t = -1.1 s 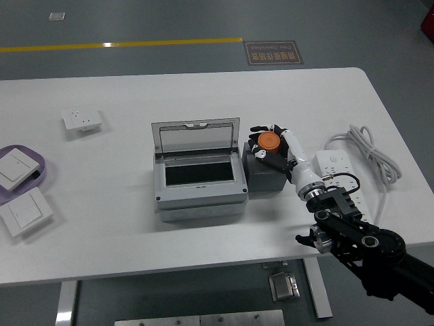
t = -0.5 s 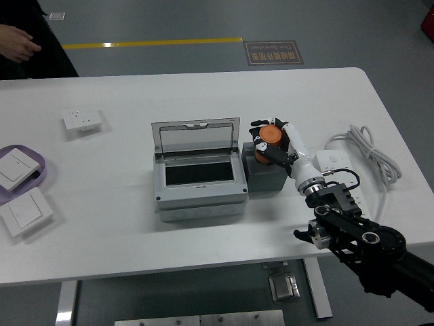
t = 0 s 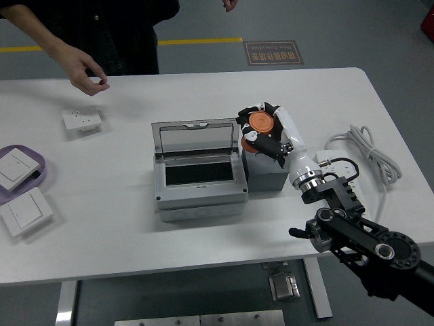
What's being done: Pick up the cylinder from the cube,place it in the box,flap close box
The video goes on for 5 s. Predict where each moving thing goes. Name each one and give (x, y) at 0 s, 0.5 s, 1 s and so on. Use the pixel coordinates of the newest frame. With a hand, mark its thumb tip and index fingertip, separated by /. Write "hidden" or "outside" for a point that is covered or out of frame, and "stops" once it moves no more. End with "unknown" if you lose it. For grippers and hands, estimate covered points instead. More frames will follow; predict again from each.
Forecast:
orange cylinder: (257, 132) (201, 148) (195, 159) (197, 165) (198, 170) (192, 179) stops
transparent hinged box lid: (196, 137) (196, 137) (196, 137) (196, 137) (196, 137) (196, 137) (196, 137) (196, 138) (197, 152) (197, 169) (197, 169)
white and black robot hand: (243, 128)/(239, 113) (173, 141)/(165, 137) (169, 160)/(163, 158) (175, 170)/(168, 160) (176, 181)/(169, 162) (164, 180)/(167, 154) (158, 150)/(164, 119) (176, 134)/(182, 107) (174, 170)/(177, 141) (178, 185)/(180, 157) (226, 127)/(225, 109)
human hand on the left: (106, 81)/(108, 86) (161, 113)/(146, 144) (172, 120)/(154, 154) (173, 122)/(155, 154) (174, 122)/(155, 154) (173, 121)/(154, 154) (171, 118)/(154, 154) (174, 122)/(154, 154) (165, 117)/(147, 148) (155, 110)/(138, 139) outside
human hand on the right: (225, 6)/(227, 11) (217, 112)/(241, 134) (219, 119)/(241, 149) (224, 119)/(240, 148) (227, 119)/(240, 147) (226, 119)/(241, 147) (226, 117)/(242, 144) (227, 117)/(240, 149) (227, 114)/(239, 138) (203, 102)/(211, 115) (108, 73)/(115, 69)

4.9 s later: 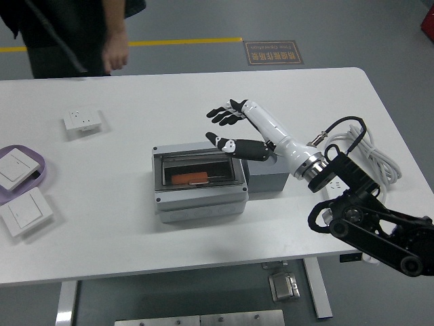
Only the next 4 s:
white and black robot hand: (206, 134)/(207, 115) (304, 100)/(300, 81) (356, 82)/(358, 60) (372, 73)/(382, 58) (374, 70)/(386, 57) stops

